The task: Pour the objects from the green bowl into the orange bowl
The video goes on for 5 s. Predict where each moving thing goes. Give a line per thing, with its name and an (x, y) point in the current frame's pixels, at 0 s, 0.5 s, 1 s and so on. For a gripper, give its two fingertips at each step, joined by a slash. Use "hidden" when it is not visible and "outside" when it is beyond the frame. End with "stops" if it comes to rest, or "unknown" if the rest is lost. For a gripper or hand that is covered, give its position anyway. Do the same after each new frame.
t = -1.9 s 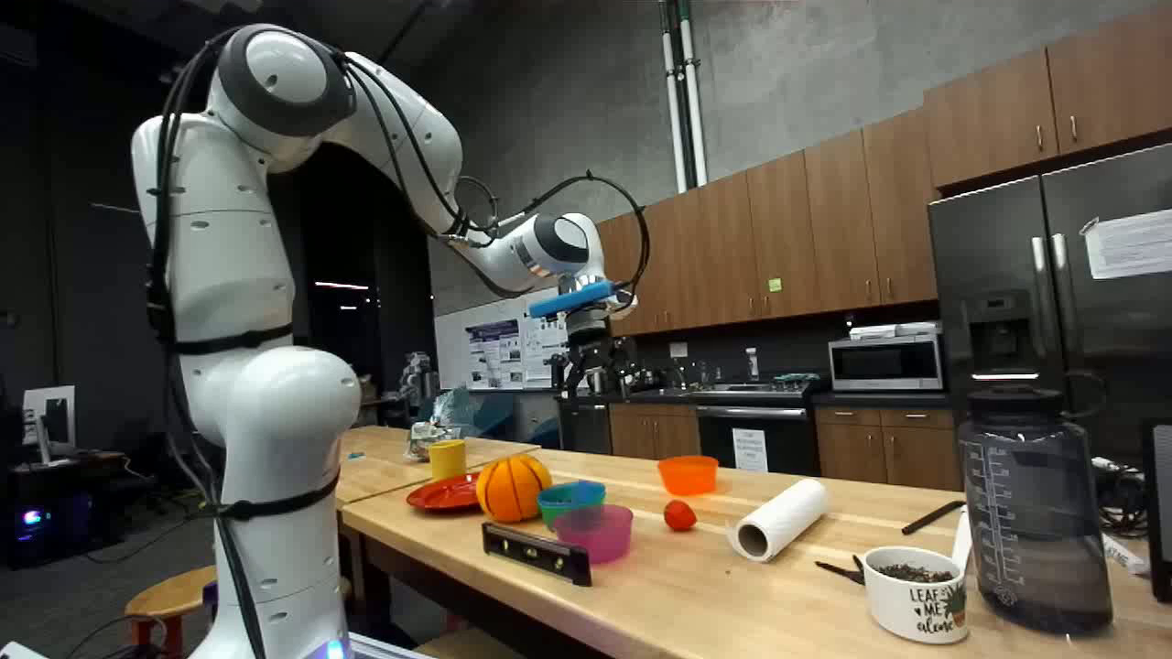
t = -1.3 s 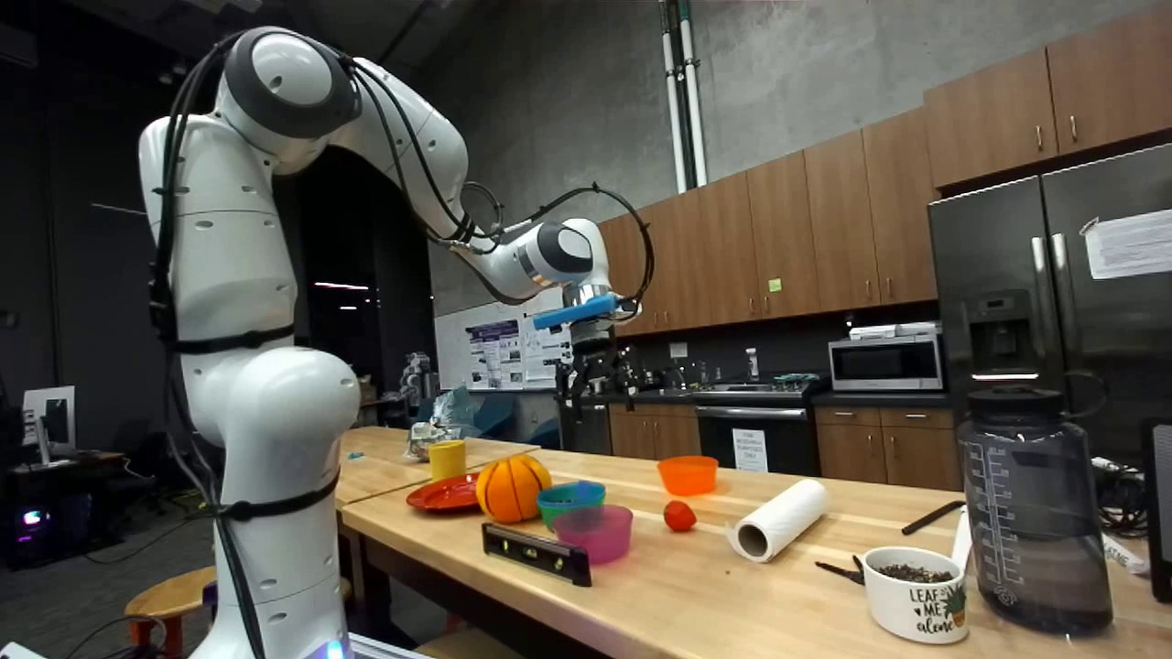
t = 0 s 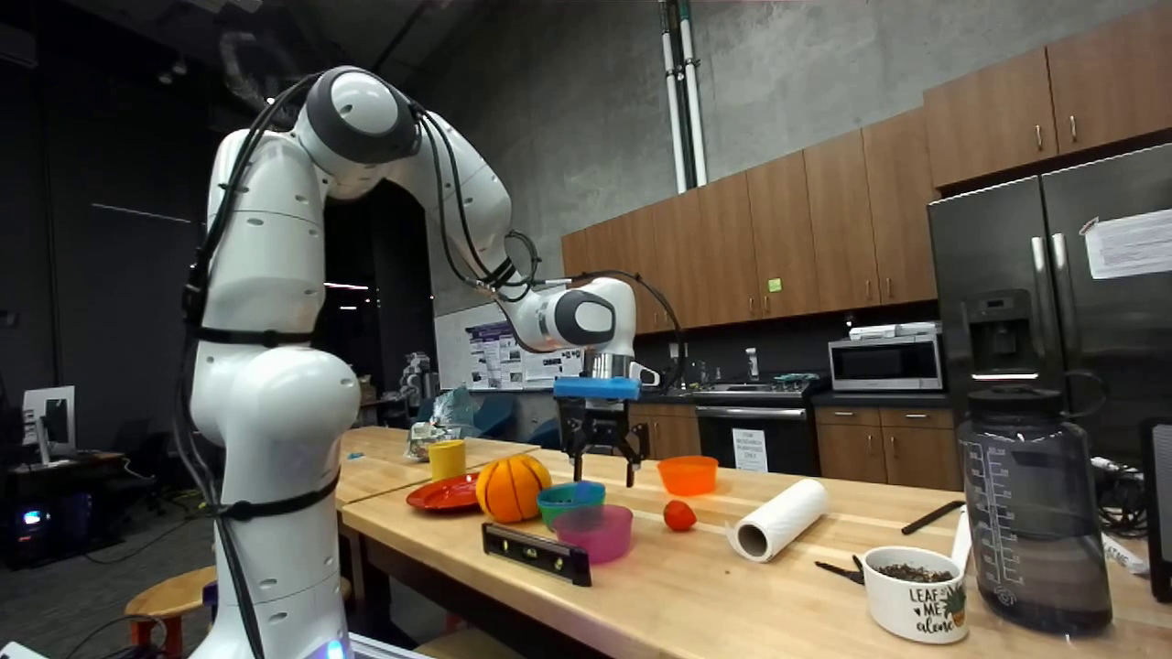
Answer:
green plastic bowl: (571, 505) (571, 505) (571, 507) (577, 502) (587, 486) (605, 466) (628, 444) (646, 433) (654, 430) (657, 430) (665, 436)
gripper: (629, 487)/(581, 482) (617, 504)/(583, 500) (609, 502)/(603, 501) (610, 497)/(608, 497) (613, 485)/(611, 484) (632, 464)/(630, 464) (656, 436)/(653, 436) (674, 423)/(672, 423) (684, 421)/(682, 421) stops

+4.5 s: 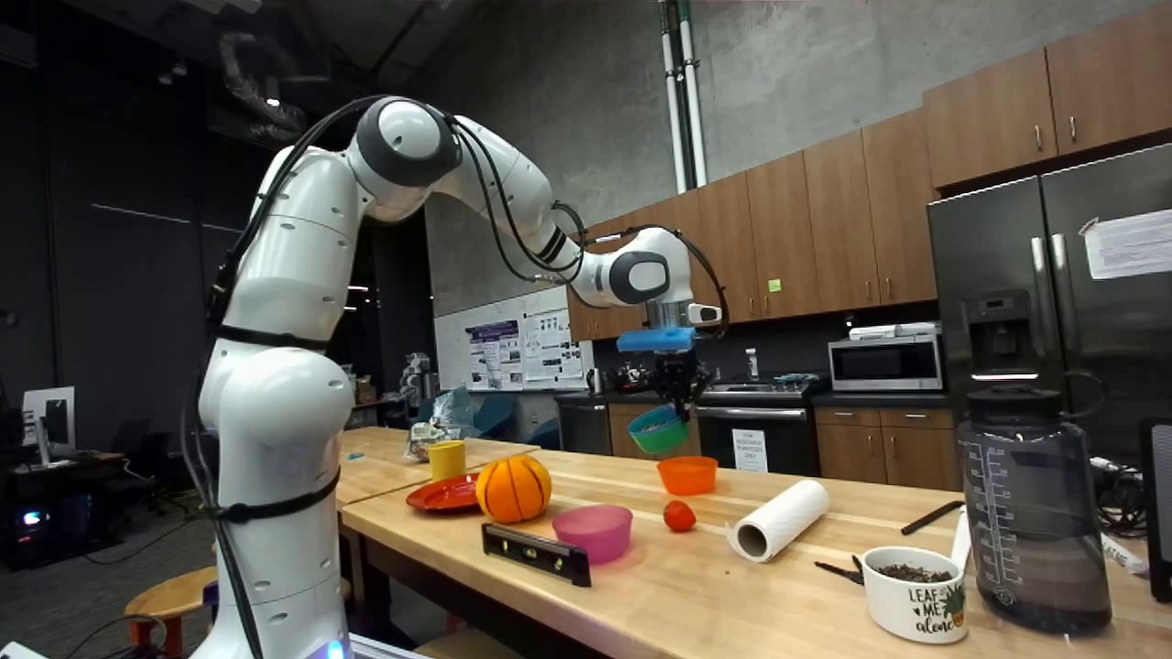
green plastic bowl: (657, 430) (666, 436) (674, 442) (679, 448) (668, 455) (657, 456) (651, 445) (659, 435) (669, 431) (679, 439) (689, 441)
orange plastic bowl: (689, 476) (689, 476) (689, 476) (686, 477) (676, 481) (667, 484) stops
gripper: (685, 421)/(682, 421) (688, 431)/(685, 431) (703, 431)/(701, 431) (707, 440)/(704, 440) (699, 449)/(696, 448) (684, 451)/(681, 450) (681, 430)/(678, 430) (683, 412)/(681, 413) (690, 406)/(688, 408) (697, 412)/(695, 414) (701, 410)/(699, 412)

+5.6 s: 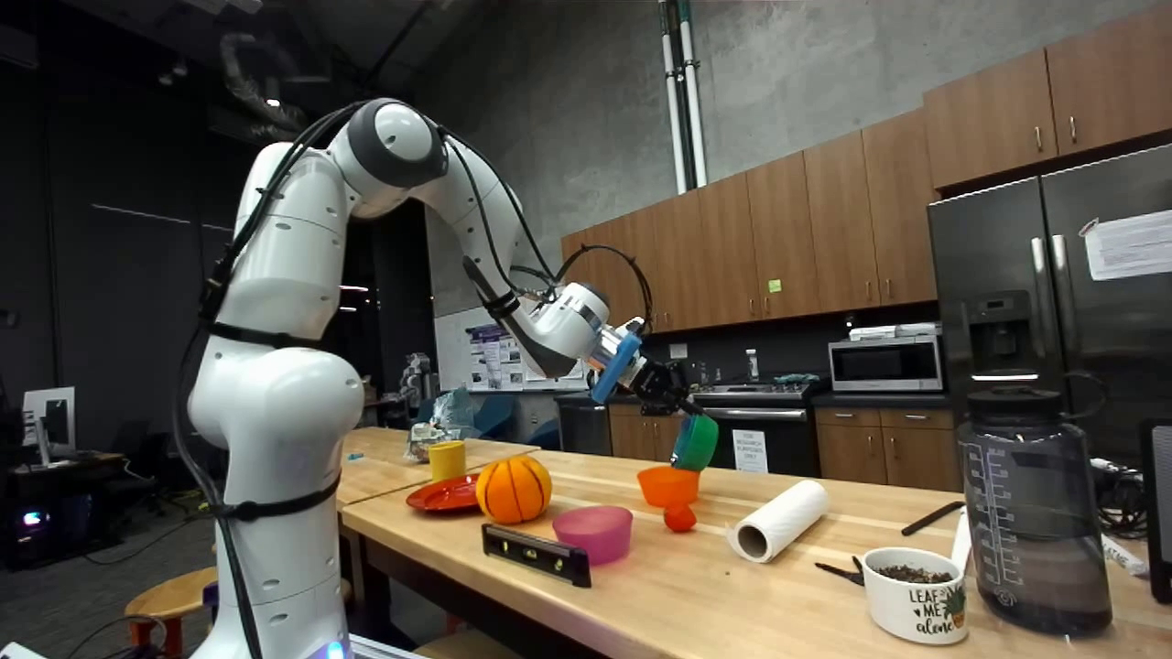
green plastic bowl: (694, 443) (693, 439) (693, 435) (692, 432) (688, 431) (685, 431) (671, 435) (641, 445) (610, 448) (612, 443) (655, 426)
gripper: (703, 411)/(701, 413) (697, 407)/(695, 409) (693, 403)/(692, 406) (694, 399)/(693, 401) (693, 400)/(692, 403) (690, 401)/(688, 404) (687, 406)/(685, 408) (662, 424)/(659, 426) (633, 435)/(631, 435) (633, 429)/(631, 430) (678, 401)/(676, 402)

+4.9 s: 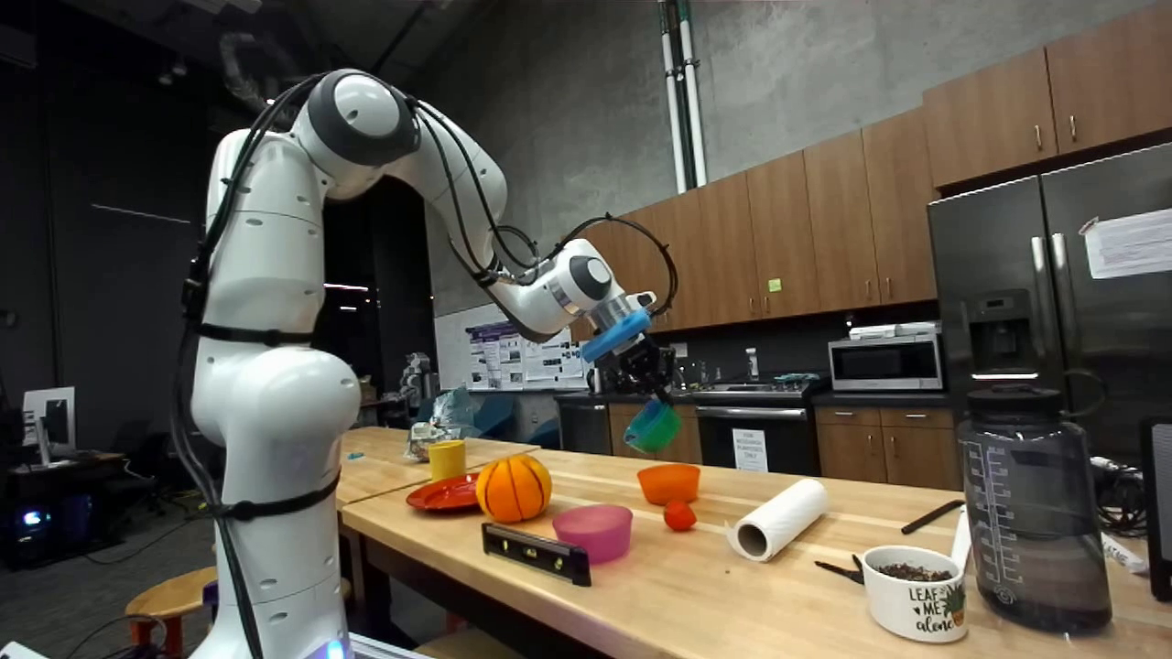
green plastic bowl: (652, 427) (676, 422) (697, 419) (699, 429) (698, 438) (694, 431) (692, 427) (689, 420) (687, 418) stops
gripper: (673, 405)/(670, 406) (696, 385)/(694, 387) (704, 390)/(702, 392) (703, 400)/(702, 402) (698, 407)/(697, 409) (690, 402)/(689, 404) (687, 396)/(686, 399) (682, 391)/(682, 394) (680, 388)/(680, 390) stops

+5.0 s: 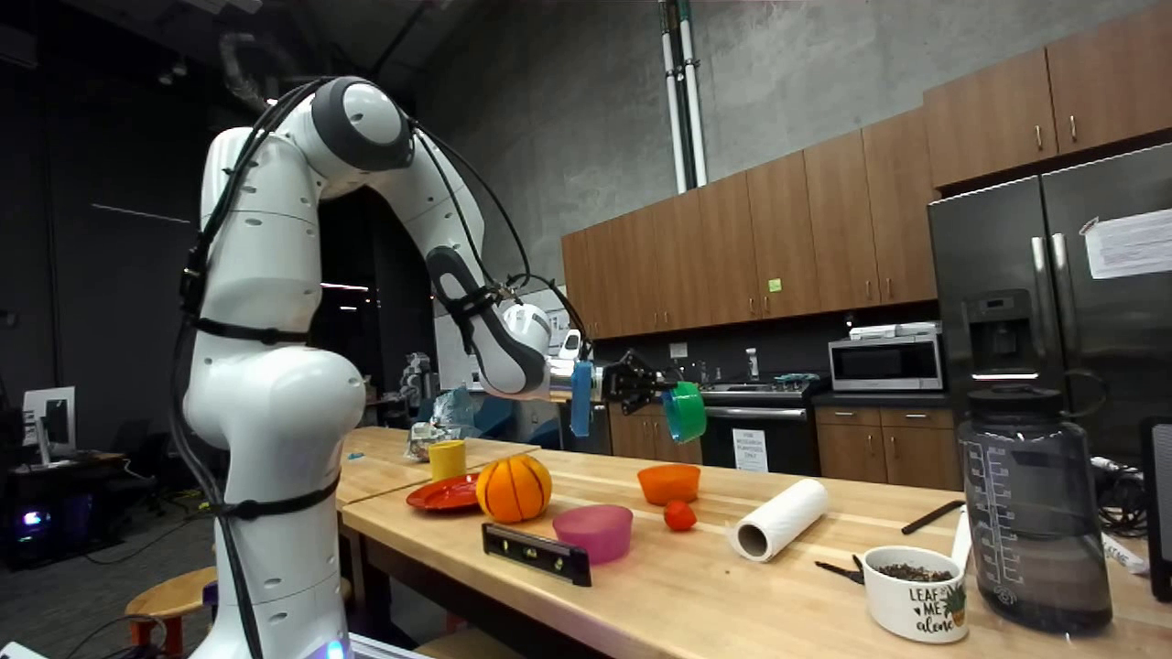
green plastic bowl: (685, 412) (681, 410) (679, 408) (679, 403) (679, 397) (679, 392) (679, 395) (673, 401) (656, 407) (635, 423) (600, 465)
gripper: (677, 383)/(677, 385) (674, 381)/(673, 383) (670, 379)/(670, 381) (670, 374)/(669, 377) (669, 367)/(669, 369) (669, 361)/(669, 364) (669, 357)/(669, 359) (668, 373)/(668, 375) (662, 381)/(661, 383) (648, 401)/(646, 403) (623, 458)/(621, 458)

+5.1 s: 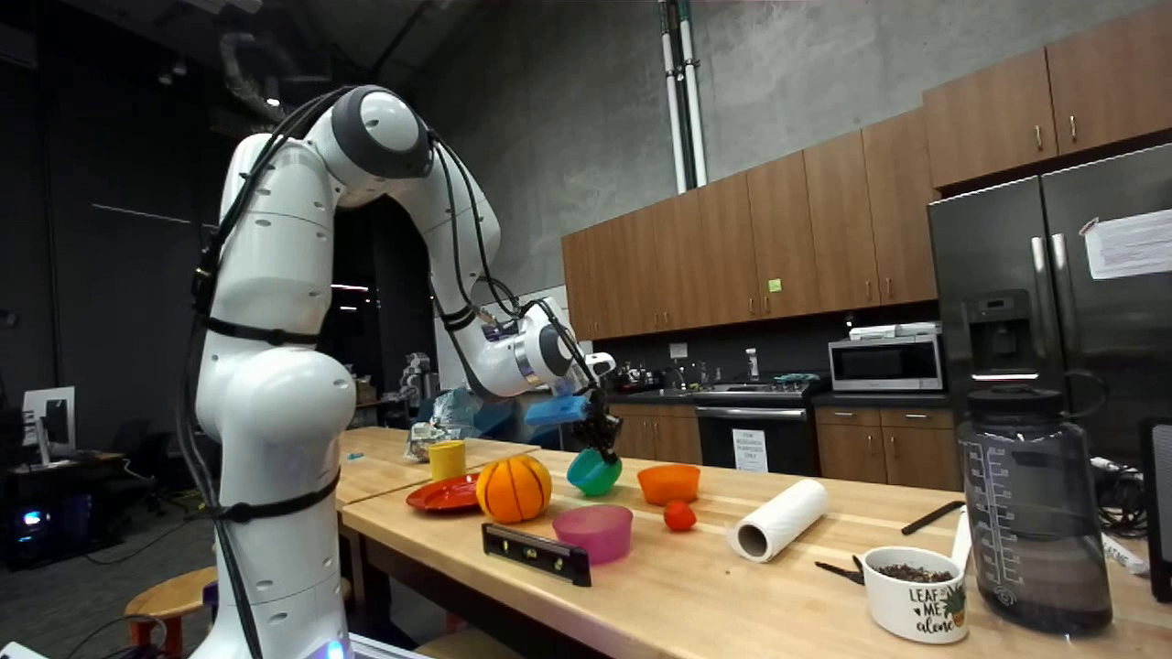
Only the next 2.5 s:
green plastic bowl: (595, 470) (593, 450) (591, 434) (587, 450) (583, 467) (580, 480)
gripper: (616, 462)/(614, 462) (606, 430)/(603, 430) (612, 425)/(610, 425) (601, 449)/(598, 449) (600, 463)/(598, 463) (606, 462)/(596, 461)

